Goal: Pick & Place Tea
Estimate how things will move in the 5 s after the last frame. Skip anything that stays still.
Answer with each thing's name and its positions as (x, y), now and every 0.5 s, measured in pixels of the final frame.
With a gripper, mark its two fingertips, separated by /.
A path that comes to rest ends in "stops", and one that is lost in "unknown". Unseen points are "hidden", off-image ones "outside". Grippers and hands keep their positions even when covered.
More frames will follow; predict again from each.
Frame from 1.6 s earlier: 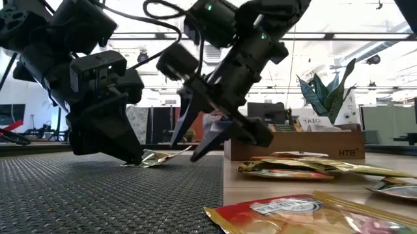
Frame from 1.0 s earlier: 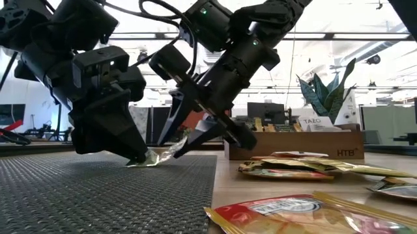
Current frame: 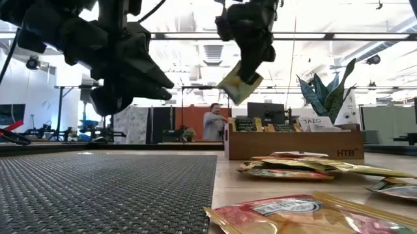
gold and black tea packet: (240, 83) (246, 99) (253, 115) (254, 122) (242, 126) (242, 129) (241, 128) (241, 128) (239, 126) (240, 124) (240, 122)
robot's left gripper: (170, 97)/(173, 87) (172, 96)/(176, 87) (173, 97)/(177, 88) (173, 97)/(177, 89) (173, 97)/(177, 89) (172, 99)/(176, 90) (172, 99)/(176, 91) (171, 101)/(175, 92) (170, 102)/(174, 94) (168, 106)/(172, 98) (168, 106)/(172, 99)
robot's right gripper: (244, 81)/(244, 81) (258, 94)/(258, 94) (261, 119)/(261, 119) (256, 120)/(256, 120) (244, 120)/(243, 121) (237, 117)/(235, 118) (218, 97)/(218, 97) (258, 108)/(257, 110) (260, 128)/(258, 129) (251, 125)/(251, 126) (249, 107)/(249, 107)

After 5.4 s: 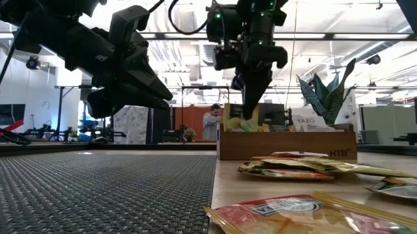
gold and black tea packet: (240, 121) (238, 130) stops
white and orange Tazo packet: (299, 155) (299, 155) (299, 155) (299, 155) (299, 155) (299, 155) (299, 155) (299, 155) (299, 154) (294, 151) (289, 148)
robot's left gripper: (168, 106)/(172, 99) (167, 107)/(171, 99) (168, 105)/(172, 97) (179, 88)/(183, 80) (229, 93)/(235, 82) (225, 107)/(231, 102) (215, 116)/(221, 112) stops
robot's right gripper: (247, 116)/(247, 116) (241, 118)/(240, 119) (234, 68)/(235, 72) (340, 83)/(342, 89) (350, 124)/(362, 132) (325, 124)/(329, 131) (317, 133)/(311, 128) (307, 152)/(301, 144) (302, 156)/(298, 147) (296, 155)/(293, 149) (290, 144)/(290, 144)

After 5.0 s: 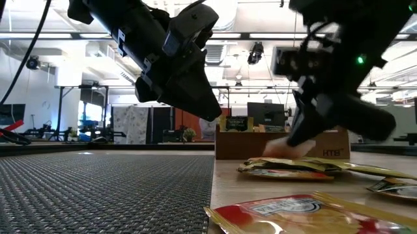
white and orange Tazo packet: (289, 148) (303, 95) (317, 99) (321, 119) (304, 85) (313, 93) (323, 101) (316, 121) (309, 127) (308, 133) (308, 133)
robot's left gripper: (213, 117)/(219, 114) (214, 117)/(220, 113) (215, 116)/(221, 112) (214, 116)/(220, 113) (213, 117)/(219, 113) (214, 117)/(220, 113) (214, 116)/(221, 113) (214, 116)/(221, 113) (214, 117)/(220, 113) (214, 117)/(220, 113) (239, 98)/(244, 92)
robot's right gripper: (290, 144)/(290, 144) (304, 81)/(304, 81) (315, 86)/(315, 87) (318, 108)/(318, 108) (303, 73)/(303, 73) (325, 57)/(325, 57) (322, 89)/(322, 89) (313, 109)/(313, 109) (308, 115)/(308, 115) (292, 96)/(292, 95) (324, 90)/(324, 96)

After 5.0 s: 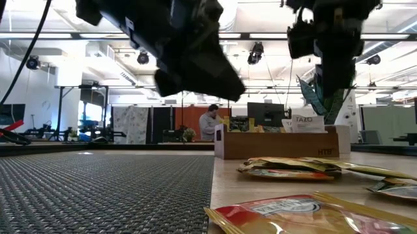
white and orange Tazo packet: (278, 159) (278, 159) (278, 159) (274, 129) (270, 98) (265, 71) (256, 59) (253, 50) (252, 51) (253, 60) (264, 61)
robot's left gripper: (239, 98)/(244, 92) (267, 135)/(272, 134) (254, 148)/(259, 148) (256, 164)/(261, 165) (257, 119)/(263, 118) (254, 38)/(261, 41) (254, 38)/(260, 42) (247, 43)/(253, 47) (250, 46)/(251, 47) (244, 57)/(244, 57) (265, 49)/(265, 49)
robot's right gripper: (324, 90)/(324, 96) (316, 126)/(328, 137) (303, 154)/(323, 170) (284, 147)/(293, 155) (284, 119)/(284, 119) (269, 70)/(269, 70) (261, 57)/(261, 57) (257, 49)/(257, 49) (257, 48)/(257, 48) (268, 48)/(273, 57) (302, 28)/(299, 36)

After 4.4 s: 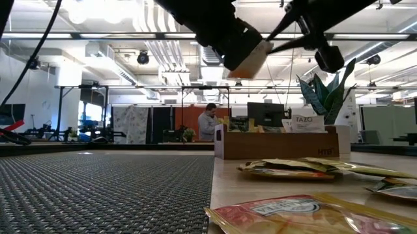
white and orange Tazo packet: (251, 59) (262, 61) (273, 63) (285, 64) (289, 58) (292, 53) (311, 68) (308, 98) (313, 117) (317, 128) (327, 138)
robot's left gripper: (247, 53)/(247, 53) (266, 44)/(266, 44) (275, 52)/(275, 52) (275, 53)/(275, 53) (277, 48)/(277, 48) (281, 42)/(281, 42) (258, 58)/(264, 55) (234, 76)/(241, 74) (196, 66)/(201, 61) (187, 56)/(192, 49) (186, 56)/(192, 49)
robot's right gripper: (261, 46)/(265, 53) (296, 24)/(293, 35) (299, 30)/(295, 35) (294, 41)/(286, 47) (292, 36)/(284, 42) (289, 41)/(288, 42) (306, 57)/(306, 57) (302, 89)/(302, 89) (310, 110)/(310, 110) (315, 121)/(315, 121) (303, 110)/(298, 108)

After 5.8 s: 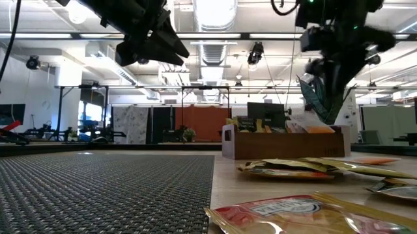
white and orange Tazo packet: (362, 161) (361, 161) (359, 161) (358, 160) (357, 160) (352, 156) (330, 127) (295, 59) (266, 4) (260, 6) (254, 8)
robot's left gripper: (183, 62)/(189, 55) (184, 70)/(189, 63) (244, 79)/(249, 70) (346, 107)/(358, 101) (342, 156)/(354, 155) (333, 161)/(344, 161) (299, 106)/(309, 103) (242, 23)/(246, 11) (245, 10)/outside (250, 5)/outside (249, 16)/(249, 15)
robot's right gripper: (333, 97)/(326, 99) (382, 137)/(378, 142) (359, 151)/(366, 155) (366, 157)/(375, 161) (359, 154)/(368, 161) (355, 151)/(361, 157) (336, 120)/(336, 121) (295, 29)/(295, 29) (267, 4)/(267, 4) outside outside/(285, 9)

